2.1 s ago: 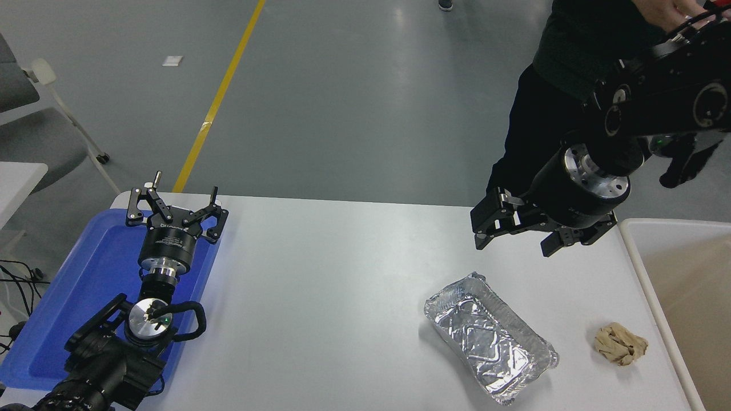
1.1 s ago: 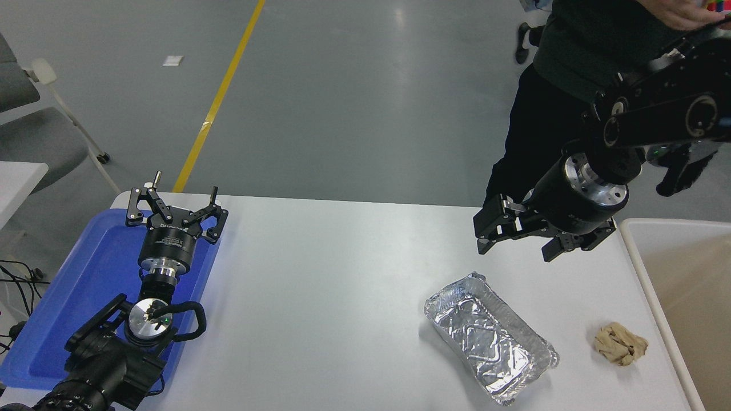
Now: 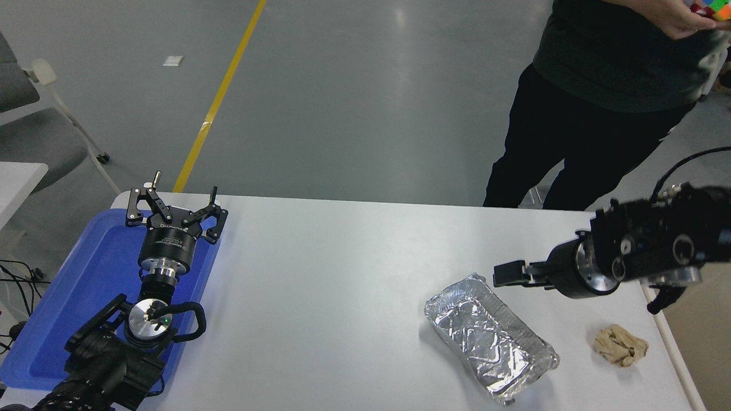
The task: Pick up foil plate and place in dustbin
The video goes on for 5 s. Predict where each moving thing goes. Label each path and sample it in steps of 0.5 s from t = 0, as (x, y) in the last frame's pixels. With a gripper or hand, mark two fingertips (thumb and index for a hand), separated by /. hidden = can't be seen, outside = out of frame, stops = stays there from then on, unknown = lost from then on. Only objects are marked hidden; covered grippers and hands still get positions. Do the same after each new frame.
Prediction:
aluminium foil tray: (490, 337) (490, 337) (490, 337) (489, 337) (487, 329) (501, 315) (529, 293) (558, 256) (582, 217) (607, 191) (662, 185)
human hand: (697, 9)/(717, 24) (694, 4)/(709, 19) (703, 4)/(719, 20) (705, 4)/(722, 18) (708, 5)/(724, 19) (710, 2)/(727, 11) stops
robot's right gripper: (502, 273)/(549, 277) (490, 297)/(533, 296) (496, 302)/(533, 297) (504, 317)/(523, 316) (510, 318)/(510, 318) (530, 306)/(530, 306) (559, 288)/(559, 288) (593, 245)/(593, 245) (619, 207)/(619, 207) (645, 175)/(645, 175) (706, 166)/(706, 166)

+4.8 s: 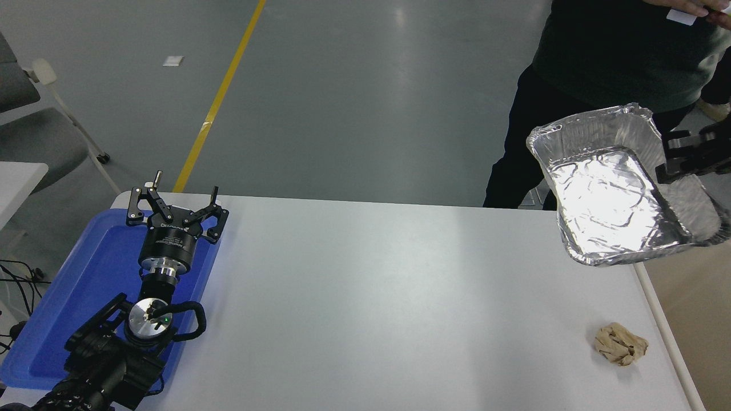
aluminium foil tray: (624, 186) (713, 183) hidden hidden hidden (721, 292) (716, 293) hidden hidden hidden hidden
robot's right gripper: (667, 172)/(667, 172) outside outside outside outside outside outside outside (728, 222)/outside (662, 207)/(716, 212) (578, 240)/(626, 233)

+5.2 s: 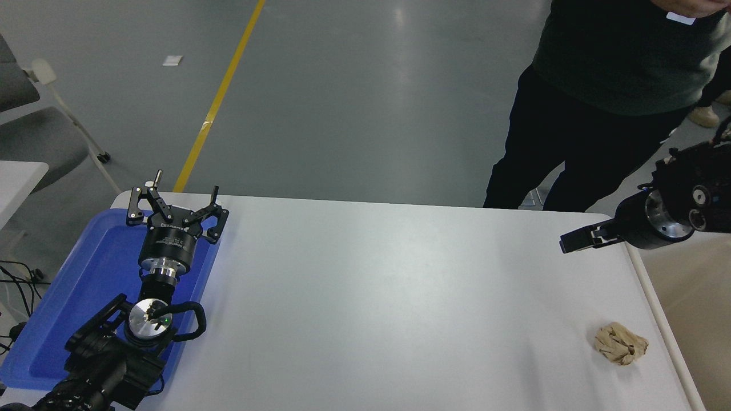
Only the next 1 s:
robot's right gripper: (566, 245)/(613, 235) (541, 252)/(593, 248) (493, 238)/(550, 239)

